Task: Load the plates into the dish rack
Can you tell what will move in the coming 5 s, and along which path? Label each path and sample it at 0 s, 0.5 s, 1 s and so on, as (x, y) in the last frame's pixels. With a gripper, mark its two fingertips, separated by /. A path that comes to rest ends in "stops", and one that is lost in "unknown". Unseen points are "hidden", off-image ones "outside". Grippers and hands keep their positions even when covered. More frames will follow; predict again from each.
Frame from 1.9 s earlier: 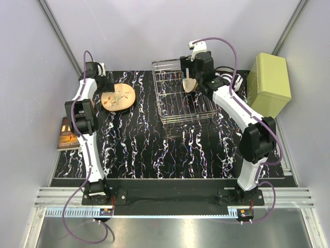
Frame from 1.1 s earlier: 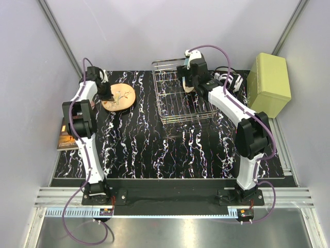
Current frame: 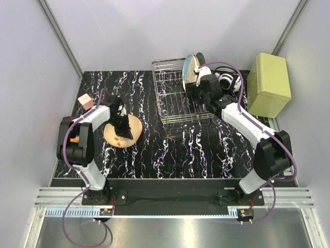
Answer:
peach plate with bird pattern: (123, 131) (123, 131) (123, 131) (137, 145) (138, 147) (140, 147) (150, 150) (158, 150) (162, 151) (163, 154) (164, 111)
robot's left gripper: (133, 138)/(133, 138) (128, 118)/(128, 118) (133, 137)/(133, 137) (147, 156)/(149, 156) (106, 131)/(118, 127) (112, 141)/(121, 140) (130, 148)/(131, 148) (143, 153)/(143, 153) (145, 154)/(145, 154) (140, 152)/(149, 150) (99, 114)/(116, 114)
robot's right gripper: (186, 98)/(202, 94) (187, 98)/(202, 95) (187, 104)/(202, 101) (188, 123)/(202, 123) (180, 137)/(190, 140) (178, 139)/(188, 145) (177, 138)/(185, 147) (170, 147)/(177, 153) (171, 151)/(175, 153) (175, 153)/(175, 153) (177, 110)/(177, 110)

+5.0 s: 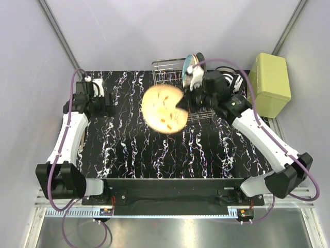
peach plate with bird pattern: (164, 109) (172, 82) (179, 56) (181, 65) (182, 72) (183, 75) (183, 75) (183, 75) (183, 75) (182, 73) (182, 72)
robot's left gripper: (97, 114)/(115, 113) (92, 118)/(110, 116) (92, 121)/(111, 119) (93, 125)/(111, 122) (93, 126)/(112, 124) (94, 127)/(112, 124) (95, 126)/(113, 124) (146, 134)/(146, 134) (172, 127)/(172, 127) (169, 121)/(169, 121) (156, 133)/(165, 141)
robot's right gripper: (178, 105)/(179, 104) (189, 61)/(189, 61) (189, 56)/(190, 56) (191, 62)/(191, 62) (190, 68)/(191, 68) (187, 73)/(189, 73) (186, 73)/(196, 72) (195, 89)/(214, 85) (206, 113)/(224, 109) (209, 112)/(228, 110) (211, 120)/(230, 118)

